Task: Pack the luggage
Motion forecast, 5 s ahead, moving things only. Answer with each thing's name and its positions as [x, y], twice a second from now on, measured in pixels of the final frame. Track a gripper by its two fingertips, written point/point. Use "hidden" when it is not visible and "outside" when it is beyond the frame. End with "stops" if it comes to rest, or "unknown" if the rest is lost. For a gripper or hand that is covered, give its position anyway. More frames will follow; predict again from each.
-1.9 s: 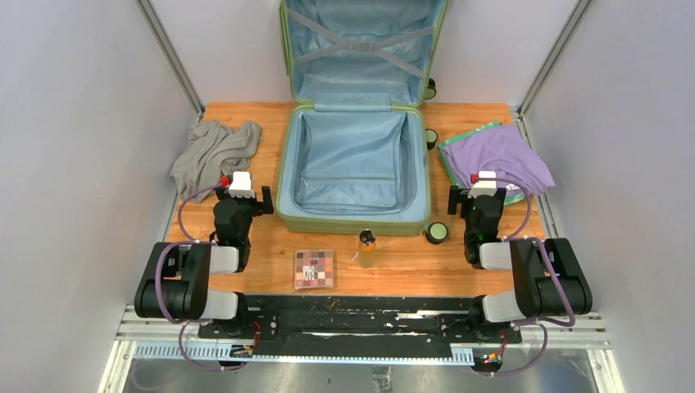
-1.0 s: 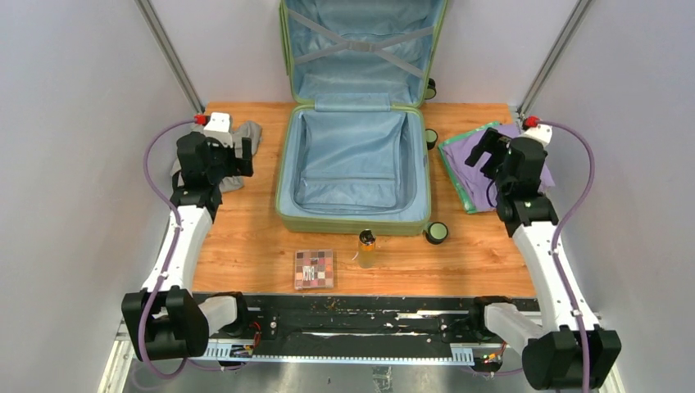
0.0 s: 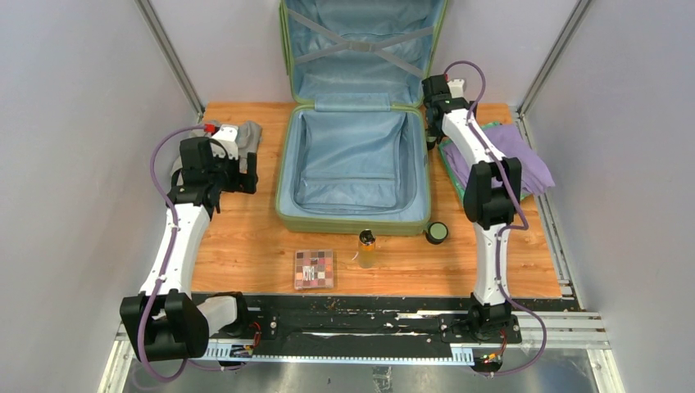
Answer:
purple shirt: [497, 161] [497, 161] [497, 161] [493, 166] [481, 172] [469, 175] [472, 174] [474, 170] stops
robot's right gripper: [446, 134]/[472, 135] [448, 141]/[471, 141] [458, 148]/[461, 148] [468, 147]/[470, 148] [447, 137]/[449, 137] [434, 141]/[436, 141] [444, 145]/[471, 154] [519, 157]/[540, 182] [505, 171]/[520, 193] [509, 169]/[515, 180] [504, 165]/[515, 180]

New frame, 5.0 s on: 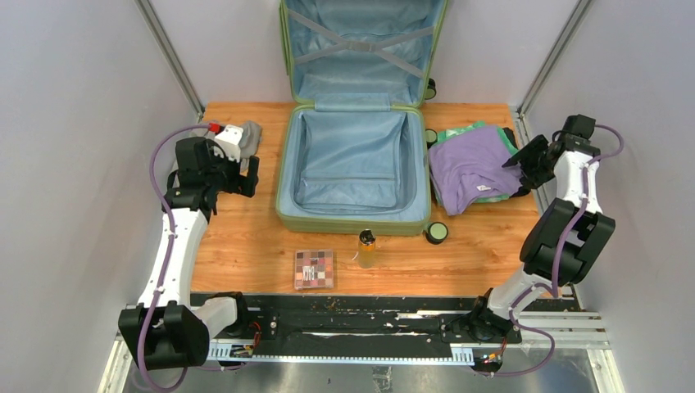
purple shirt: [471, 167] [469, 167] [469, 167] [469, 167] [468, 167] [468, 167] [462, 161] [435, 152] [387, 159] [345, 165] [352, 163]
robot's right gripper: [503, 165]/[514, 179] [493, 159]/[509, 172] [494, 168]/[516, 182] [498, 172]/[517, 187] [497, 165]/[508, 176] [498, 167]/[502, 171] [494, 160]/[495, 160] [438, 99]/[439, 100] [344, 112]/[344, 112] [364, 142]/[364, 142] [373, 146]/[390, 147]

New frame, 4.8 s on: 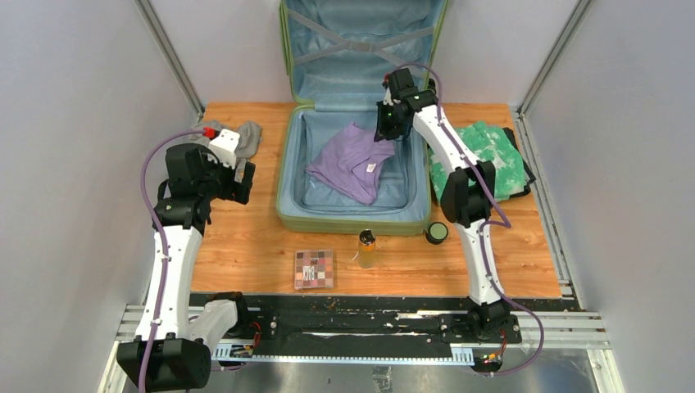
robot's left gripper: [219, 171]/[251, 182] [219, 173]/[251, 185] [220, 171]/[252, 183] [220, 172]/[252, 184] [219, 172]/[251, 185] [219, 171]/[251, 183] [220, 171]/[252, 183] [223, 171]/[254, 183] [223, 170]/[254, 183] [224, 170]/[255, 183] [236, 170]/[266, 182]
robot's right gripper: [376, 140]/[379, 140] [379, 130]/[407, 129] [310, 163]/[336, 156] [313, 173]/[335, 165] [317, 173]/[327, 169] [318, 183]/[318, 183] [308, 196]/[324, 185] [368, 146]/[392, 151] [374, 164]/[391, 168] [367, 151]/[388, 154] [360, 128]/[387, 130]

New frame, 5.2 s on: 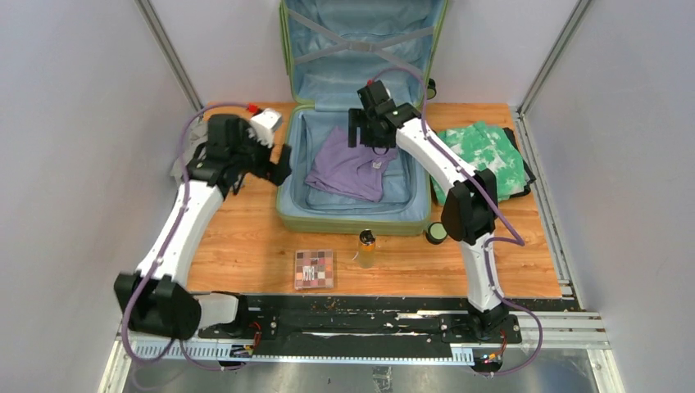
robot's left gripper: [264, 155]/[291, 170] [313, 127]/[335, 136] [326, 138]/[343, 144] [331, 149]/[334, 149] [318, 149]/[318, 149] [307, 154]/[319, 153] [291, 133]/[312, 136] [245, 156]/[272, 164] [240, 164]/[269, 175] [240, 170]/[269, 181] [240, 172]/[268, 184]
robot's right gripper: [354, 145]/[380, 146] [381, 169]/[406, 174] [385, 176]/[406, 182] [385, 172]/[404, 179] [378, 171]/[396, 177] [366, 162]/[383, 168] [357, 187]/[366, 190] [372, 167]/[397, 174] [477, 189]/[498, 212] [479, 189]/[494, 210] [482, 185]/[489, 196]

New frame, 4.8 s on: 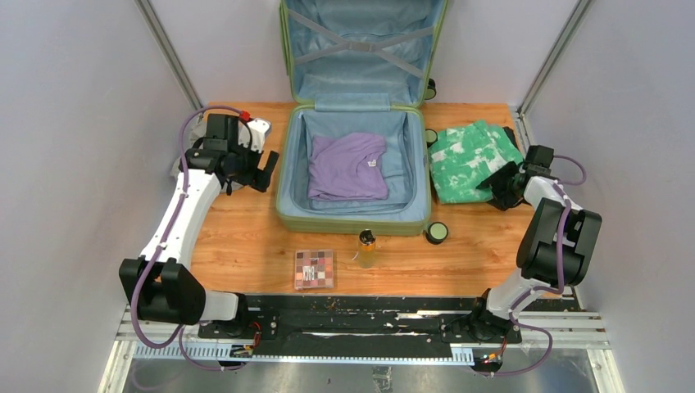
green and white tie-dye garment: [476, 162] [475, 161] [475, 159] [474, 154] [471, 147] [432, 98] [349, 98] [323, 116] [320, 133] [317, 151] [342, 165]
robot's left gripper: [240, 171]/[269, 183] [238, 171]/[267, 183] [237, 173]/[266, 185] [238, 173]/[267, 185] [237, 172]/[266, 185] [234, 168]/[264, 179] [227, 167]/[258, 177] stops
robot's right gripper: [480, 187]/[489, 200] [480, 179]/[493, 200] [485, 179]/[492, 190] [489, 167]/[494, 175] [490, 156]/[490, 156] [454, 87]/[455, 88] [360, 74]/[361, 74] [337, 119]/[338, 119] [330, 125]/[330, 125] [334, 133]/[335, 134] [374, 158]/[375, 158]

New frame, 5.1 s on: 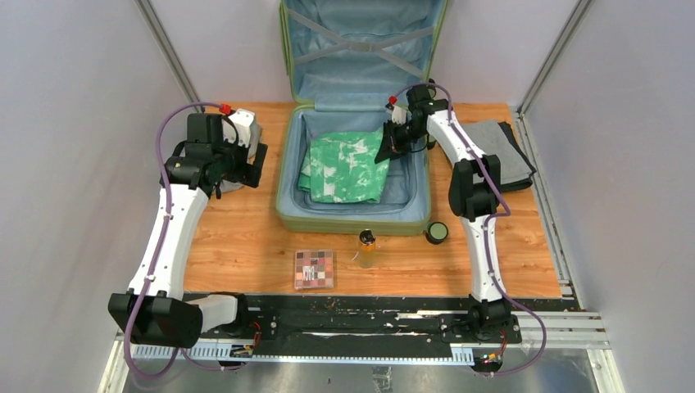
robot's left gripper: [228, 164]/[260, 174] [229, 164]/[261, 174] [230, 166]/[262, 176] [231, 171]/[263, 181] [224, 170]/[257, 179] [223, 169]/[256, 178] [226, 170]/[258, 179] [242, 171]/[271, 179] stops
robot's right gripper: [376, 162]/[378, 162] [379, 157]/[398, 157] [329, 148]/[338, 149] [324, 158]/[344, 159] [417, 111]/[446, 118] [473, 148]/[499, 162] [467, 143]/[491, 154] [482, 154]/[506, 171] [478, 160]/[501, 176] [460, 163]/[483, 180] [492, 146]/[513, 166]

